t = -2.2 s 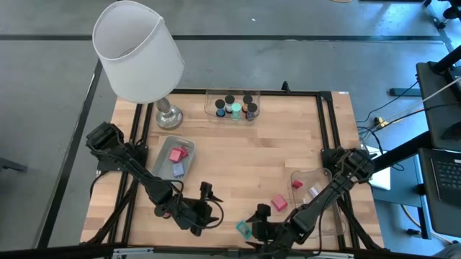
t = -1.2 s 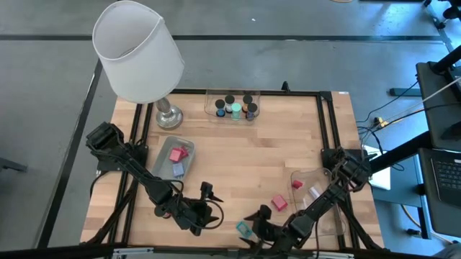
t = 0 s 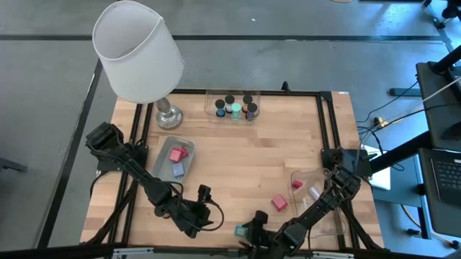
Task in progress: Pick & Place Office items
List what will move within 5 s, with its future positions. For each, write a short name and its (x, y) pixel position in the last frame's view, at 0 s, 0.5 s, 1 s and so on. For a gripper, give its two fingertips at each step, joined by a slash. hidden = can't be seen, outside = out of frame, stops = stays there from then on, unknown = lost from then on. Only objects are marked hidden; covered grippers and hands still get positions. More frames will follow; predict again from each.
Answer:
teal pencil sharpener: (243, 232) (243, 232) (264, 219) (284, 206) (304, 194) (307, 198) (309, 201) (309, 204) stops
robot's left gripper: (219, 206)/(214, 222) (219, 206)/(214, 222) (220, 204)/(216, 220) (229, 196)/(228, 214) (235, 182)/(238, 199) (234, 182)/(237, 199) (234, 182)/(237, 199) (235, 182)/(237, 199) (236, 176)/(239, 194) (235, 174)/(238, 191) (232, 173)/(237, 190)
robot's right gripper: (240, 240)/(243, 225) (241, 236)/(243, 228) (242, 238)/(244, 229) (266, 216)/(269, 207) (302, 197)/(306, 190) (309, 196)/(314, 190) (306, 204)/(311, 198) (309, 207)/(319, 199) (313, 210)/(324, 201) (298, 209)/(305, 198) (275, 211)/(281, 197)

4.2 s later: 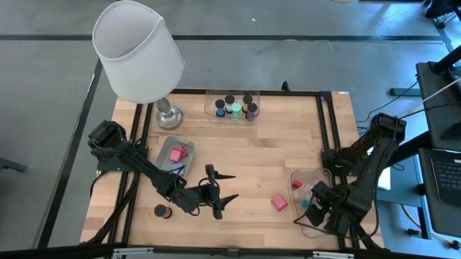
robot's left gripper: (235, 177)/(239, 194) (233, 171)/(238, 187) (231, 176)/(236, 193) (231, 177)/(235, 193) (230, 177)/(234, 193) (230, 176)/(234, 193) (230, 176)/(234, 193) (230, 176)/(233, 193) (230, 176)/(233, 193) (214, 177)/(220, 195) (198, 184)/(204, 203)
robot's right gripper: (312, 209)/(323, 200) (285, 208)/(290, 195) (269, 207)/(277, 191) (269, 208)/(278, 194) (272, 208)/(279, 193) (272, 210)/(274, 193) (281, 209)/(281, 192) (284, 206)/(281, 192) (267, 204)/(265, 190) (231, 205)/(229, 190) (212, 198)/(212, 184)

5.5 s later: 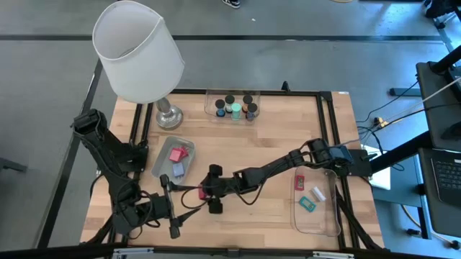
small pink box: (204, 192) (200, 196) (198, 196) (197, 194) (194, 194) (195, 194) (195, 194) (196, 193) (196, 193) (196, 193) hidden
robot's left gripper: (196, 188)/(201, 208) (194, 190)/(199, 210) (194, 191)/(198, 212) (194, 191)/(198, 212) (193, 193)/(196, 213) (203, 188)/(207, 202) (186, 185)/(194, 194) (191, 189)/(200, 197) (192, 187)/(200, 193) (193, 189)/(196, 192) (187, 193)/(193, 201)
robot's right gripper: (200, 198)/(201, 184) (196, 201)/(197, 187) (193, 200)/(194, 186) (192, 202)/(194, 185) (203, 193)/(205, 175) (247, 173)/(252, 157) (270, 163)/(277, 148) (264, 184)/(264, 167) stops

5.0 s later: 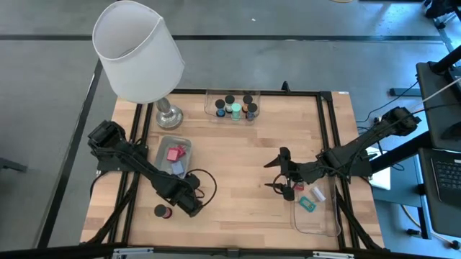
small pink box: hidden hidden (185, 173) hidden hidden hidden hidden hidden hidden (167, 173) (167, 173)
robot's left gripper: (187, 193)/(193, 201) (188, 195)/(192, 199) (194, 182)/(197, 187) (172, 165)/(176, 170) (170, 170)/(173, 175) (171, 169)/(175, 175) (170, 163)/(176, 170) (177, 188)/(182, 196) (176, 191)/(181, 198) (178, 192)/(183, 199) (185, 200)/(188, 210)
robot's right gripper: (264, 184)/(264, 167) (264, 184)/(264, 167) (264, 184)/(264, 167) (264, 184)/(264, 167) (264, 184)/(264, 167) (264, 184)/(264, 167) (264, 184)/(264, 167) (263, 181)/(265, 165) (268, 179)/(268, 163) (279, 169)/(279, 154) (280, 173)/(279, 158)

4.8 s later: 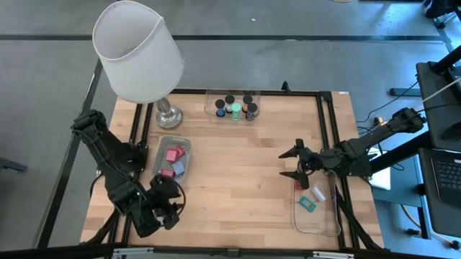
pink bottle with black cap: hidden hidden hidden hidden hidden hidden hidden hidden hidden (212, 179) (231, 144)
robot's left gripper: (181, 196)/(184, 205) (190, 215)/(192, 227) (190, 210)/(195, 222) (179, 201)/(186, 214) (163, 202)/(174, 215) (156, 203)/(167, 216) (157, 205)/(168, 217) (159, 207)/(166, 215) (176, 203)/(181, 211) (207, 177)/(212, 186) (226, 142)/(232, 150)

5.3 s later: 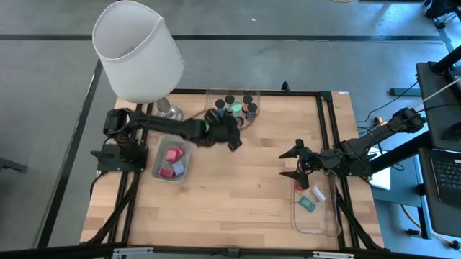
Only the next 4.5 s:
robot's left gripper: (229, 121)/(235, 128) (222, 108)/(228, 115) (219, 105)/(225, 112) stops

